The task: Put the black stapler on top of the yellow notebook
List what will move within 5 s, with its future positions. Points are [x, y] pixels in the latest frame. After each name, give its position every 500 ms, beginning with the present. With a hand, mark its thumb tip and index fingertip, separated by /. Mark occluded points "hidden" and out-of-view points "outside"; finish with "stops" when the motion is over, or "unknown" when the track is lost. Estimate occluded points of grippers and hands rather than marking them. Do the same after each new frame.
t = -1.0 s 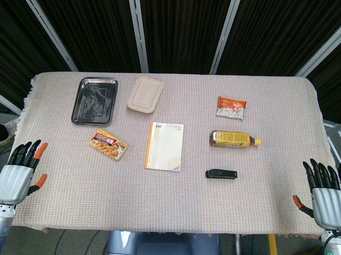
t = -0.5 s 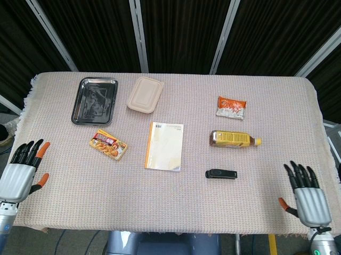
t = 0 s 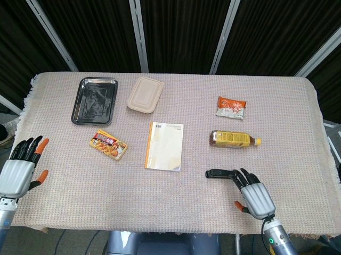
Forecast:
black stapler: [221, 174] [221, 174] [221, 174] [221, 175] [220, 174] [206, 173] [186, 169] [167, 164] [155, 161] [157, 157] [161, 154]
left robot hand: [47, 171]/[48, 139] [46, 171]/[46, 139] [46, 170]/[47, 139] [46, 169]/[47, 138] [46, 169]/[47, 138] [47, 169]/[47, 137] [46, 167]/[46, 136] stops
right robot hand: [235, 202]/[232, 176] [227, 192]/[221, 166] [221, 185]/[216, 166] [220, 180]/[218, 166] [218, 178]/[217, 164] [205, 178]/[201, 164] [185, 174]/[180, 159] [166, 170]/[159, 155] [157, 168]/[147, 152] [157, 163]/[148, 148] [160, 160]/[152, 145]

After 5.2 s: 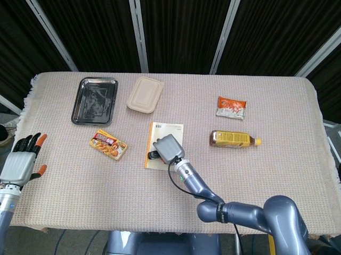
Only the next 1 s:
right robot hand: [162, 159]/[154, 145] [162, 160]/[149, 138] [183, 159]/[169, 130]

